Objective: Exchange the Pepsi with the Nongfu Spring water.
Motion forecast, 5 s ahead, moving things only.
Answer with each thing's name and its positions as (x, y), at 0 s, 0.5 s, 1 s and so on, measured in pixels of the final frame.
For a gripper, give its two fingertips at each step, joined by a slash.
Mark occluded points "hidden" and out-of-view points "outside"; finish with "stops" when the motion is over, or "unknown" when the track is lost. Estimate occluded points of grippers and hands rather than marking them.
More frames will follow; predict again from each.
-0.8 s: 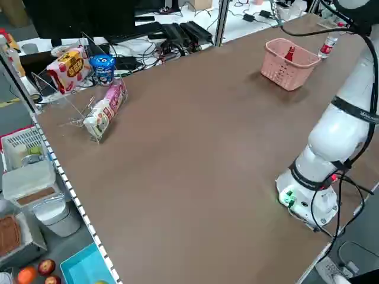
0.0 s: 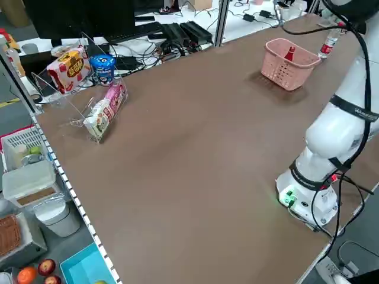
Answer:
red cola bottle: (287, 63) (287, 63) (287, 63) (287, 63) (287, 63) (287, 63) (287, 63) (286, 63) (287, 62) (288, 58) (285, 50)
clear water bottle with red label: (330, 43) (330, 43) (330, 43) (330, 43) (330, 43) (330, 43) (330, 43) (330, 43) (330, 41) (329, 38) (328, 35)
left gripper: outside outside (292, 33)/(300, 33) (293, 46)/(299, 47) (291, 48)/(297, 50) (289, 50)/(295, 52) (290, 50)/(294, 52) (290, 50)/(294, 51) (290, 48)/(294, 50) (292, 43)/(296, 45) (289, 34)/(294, 36)
right gripper: outside outside (338, 16)/(348, 19) (336, 23)/(346, 26) (336, 24)/(345, 27) (337, 25)/(344, 27) (337, 25)/(344, 27) (338, 25)/(343, 27) (337, 24)/(343, 26) (336, 20)/(342, 23) (335, 16)/(341, 19)

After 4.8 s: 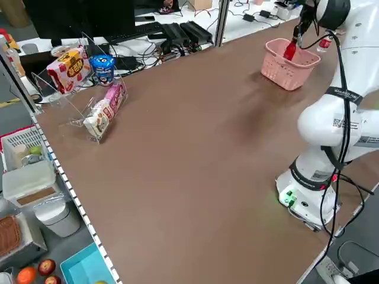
red cola bottle: (288, 55) (280, 41) (272, 28) (253, 50) (234, 72) (219, 90) (219, 91) stops
clear water bottle with red label: (329, 37) (327, 33) (326, 28) (321, 32) (316, 35) (310, 39) (304, 49) (298, 58) (294, 64) stops
left gripper: (293, 40)/(297, 42) (285, 25)/(289, 26) (277, 9)/(281, 11) (257, 31)/(262, 33) (237, 53)/(242, 55) (220, 70)/(227, 71) (219, 65)/(228, 63) (218, 59)/(230, 55) (218, 56)/(231, 50) outside outside
right gripper: (336, 18)/(342, 21) (333, 14)/(339, 16) (331, 9)/(337, 11) (326, 11)/(332, 13) (322, 14)/(328, 15) (317, 18)/(322, 19) (309, 28)/(315, 30) (302, 39)/(307, 41) (297, 42)/(303, 43) (297, 31)/(305, 31) (297, 21)/(307, 20)

